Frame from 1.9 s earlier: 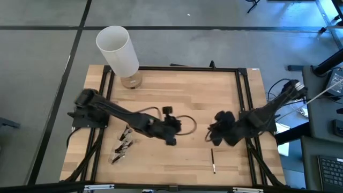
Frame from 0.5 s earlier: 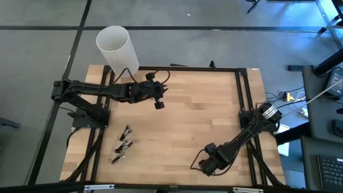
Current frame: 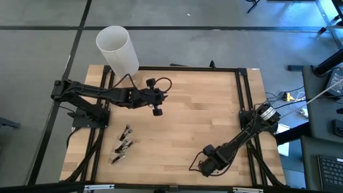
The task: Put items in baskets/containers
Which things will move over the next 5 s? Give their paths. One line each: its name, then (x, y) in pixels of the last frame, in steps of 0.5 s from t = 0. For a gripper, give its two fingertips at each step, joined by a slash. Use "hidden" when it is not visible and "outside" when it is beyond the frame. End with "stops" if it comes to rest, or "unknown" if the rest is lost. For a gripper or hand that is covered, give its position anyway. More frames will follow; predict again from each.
thin black makeup brush: hidden hidden (193, 143) (191, 140) (187, 137) (184, 134) (184, 133) (183, 128) (180, 120) stops
robot's left gripper: (167, 93)/(168, 95) (171, 107)/(170, 109) (179, 129)/(178, 131) (186, 134)/(184, 137) (187, 132)/(185, 134) (186, 129)/(185, 131) (185, 130)/(185, 131) (185, 127)/(184, 128) (183, 116)/(183, 117) (180, 117)/(180, 118) (178, 121)/(179, 122)
robot's right gripper: (214, 166)/(216, 165) (209, 160)/(210, 159) (200, 146)/(201, 145) (188, 142)/(189, 142) (187, 138)/(187, 138) (186, 140)/(187, 140) (186, 140)/(187, 139) (188, 124)/(189, 123) (200, 106)/(200, 105) (195, 116)/(195, 115) (184, 124)/(184, 123)

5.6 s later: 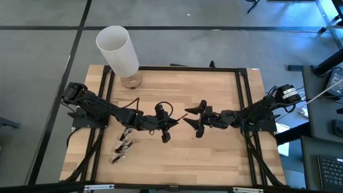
thin black makeup brush: (177, 120) (176, 121) (176, 121) (176, 122) (167, 128) (148, 136) (127, 144) (124, 145) (122, 147) stops
robot's left gripper: (178, 121)/(179, 123) (178, 121)/(179, 122) (178, 121)/(179, 122) (178, 124)/(179, 126) (158, 121)/(159, 126) (140, 110)/(142, 114) (138, 108)/(140, 112) (139, 108)/(141, 111) (139, 107)/(141, 110) (140, 110)/(142, 114) (145, 109)/(148, 113)
robot's right gripper: (183, 119)/(185, 110) (183, 118)/(183, 114) (178, 119)/(179, 116) (178, 119)/(179, 118) (177, 120)/(178, 119) (146, 136)/(146, 135) (124, 144)/(124, 142) (123, 144)/(123, 142) (124, 143)/(123, 137) (133, 146)/(132, 141) (164, 136)/(164, 131)

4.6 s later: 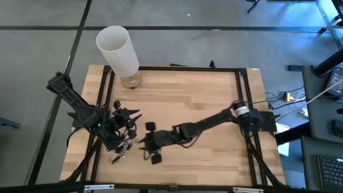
robot's left gripper: (140, 111)/(142, 114) (149, 109)/(151, 112) (163, 106)/(165, 109) (168, 97)/(168, 100) (146, 93)/(146, 96) (140, 95)/(140, 98) (138, 96)/(139, 100) (136, 97)/(137, 100) (132, 96)/(133, 100) (134, 98)/(134, 102) (134, 100)/(135, 103)
robot's right gripper: (138, 147)/(137, 141) (172, 133)/(172, 129) (197, 121)/(197, 119) (211, 116)/(211, 115) (220, 112)/(220, 111) (220, 114)/(220, 113) (218, 114)/(218, 114) (217, 111)/(217, 111) (213, 111)/(213, 110) (217, 111)/(217, 110) (216, 111)/(216, 111)

